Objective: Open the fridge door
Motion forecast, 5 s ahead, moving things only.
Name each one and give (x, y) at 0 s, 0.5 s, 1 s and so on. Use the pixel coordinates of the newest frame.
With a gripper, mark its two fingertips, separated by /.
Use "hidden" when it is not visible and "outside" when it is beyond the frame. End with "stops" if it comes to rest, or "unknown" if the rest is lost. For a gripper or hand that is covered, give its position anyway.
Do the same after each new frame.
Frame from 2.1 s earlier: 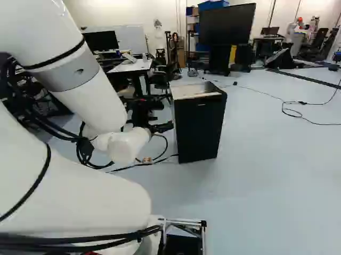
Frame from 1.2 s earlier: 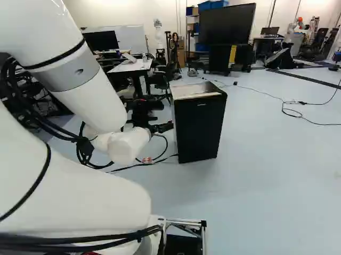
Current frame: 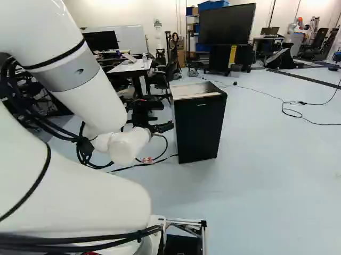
black mini fridge door: (199, 128) (199, 129) (199, 131) (199, 133) (199, 134) stops
robot's right gripper: (147, 122)/(170, 122) (147, 122)/(170, 122) (147, 122)/(170, 122) (147, 122)/(170, 122) (147, 122)/(170, 122) (147, 122)/(170, 122) (147, 121)/(170, 122) (147, 117)/(170, 117) (150, 118)/(171, 119) (153, 120)/(173, 123) (157, 120)/(175, 124)

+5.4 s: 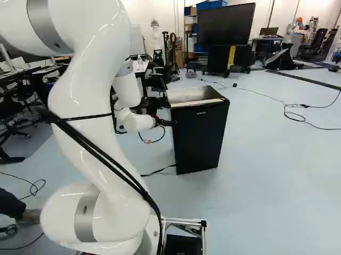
robot's right gripper: (160, 117)/(177, 123) (165, 115)/(180, 122) (167, 114)/(181, 122) (166, 114)/(180, 122) (167, 114)/(181, 123) (169, 114)/(182, 123) (170, 114)/(183, 124) (171, 114)/(183, 125) (171, 115)/(183, 125) (172, 117)/(184, 129) (174, 121)/(185, 134)

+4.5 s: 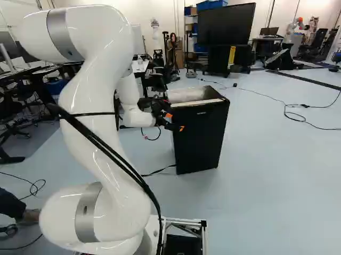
black mini fridge door: (199, 137) (199, 137) (199, 137) (199, 137) (199, 137) (199, 137) (199, 137) (199, 137) (200, 138) (201, 141) (204, 144)
robot's right gripper: (172, 117)/(184, 129) (174, 121)/(185, 134) (172, 120)/(183, 132) (171, 117)/(182, 129) (169, 115)/(180, 126) (169, 113)/(180, 124) (169, 112)/(180, 123) (170, 112)/(181, 124) (172, 114)/(182, 126) (175, 124)/(183, 140) (177, 133)/(181, 150)

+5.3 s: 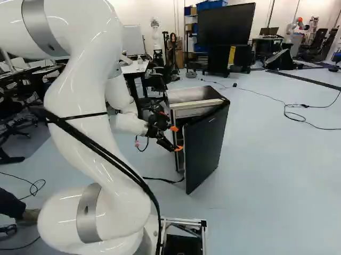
black mini fridge door: (205, 146) (208, 148) (210, 149) (215, 151) (220, 152) (225, 153) (231, 153) (236, 153) (240, 152) stops
robot's right gripper: (179, 131)/(183, 149) (189, 130)/(193, 148) (199, 132)/(203, 152) (210, 135)/(212, 157) (222, 139)/(222, 162) (235, 143)/(232, 168) (248, 145)/(243, 170) (258, 143)/(252, 167) (270, 143)/(263, 167) (268, 147)/(260, 172) (256, 144)/(254, 169)

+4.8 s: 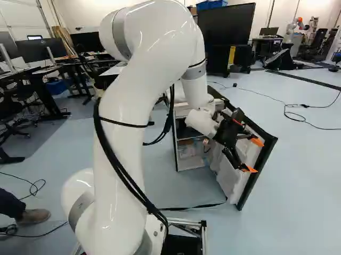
robot's right gripper: (261, 147)/(256, 173) (248, 139)/(251, 164) (232, 132)/(242, 154) (214, 126)/(229, 143) (211, 125)/(227, 141) (206, 123)/(222, 138) (194, 119)/(213, 131) (177, 117)/(198, 125) (161, 118)/(184, 122) (151, 120)/(174, 122) (147, 122)/(170, 122)

